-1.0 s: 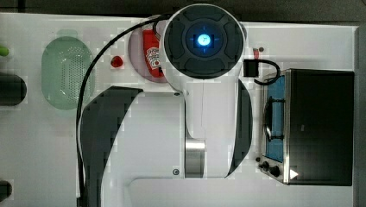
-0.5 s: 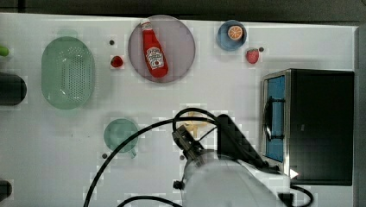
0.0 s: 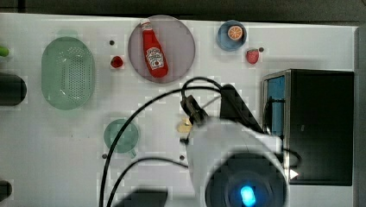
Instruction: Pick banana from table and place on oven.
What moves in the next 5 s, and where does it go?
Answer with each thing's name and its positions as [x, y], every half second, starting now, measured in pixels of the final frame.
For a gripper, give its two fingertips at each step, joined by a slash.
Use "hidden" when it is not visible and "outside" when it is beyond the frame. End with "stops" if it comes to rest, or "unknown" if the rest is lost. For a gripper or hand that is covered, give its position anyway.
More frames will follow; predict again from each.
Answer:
peeled yellow banana: [193, 123] hidden hidden hidden [193, 122] [194, 115] [206, 101] [262, 112] hidden hidden hidden
gripper: [215, 141]/[193, 108] [200, 141]/[185, 118] [202, 138]/[189, 118] [197, 134]/[189, 121] [192, 127]/[188, 120] [197, 122]/[192, 114] [206, 105]/[198, 92] [272, 118]/[265, 104] [338, 134]/[331, 122] [344, 143]/[334, 133] [352, 149]/[326, 127]

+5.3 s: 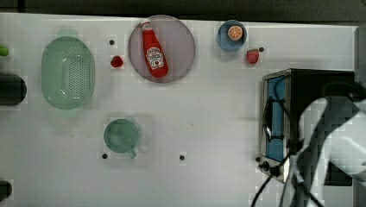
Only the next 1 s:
gripper: [340, 140]/[313, 120] [287, 101]/[260, 79] [201, 107]/[171, 82]

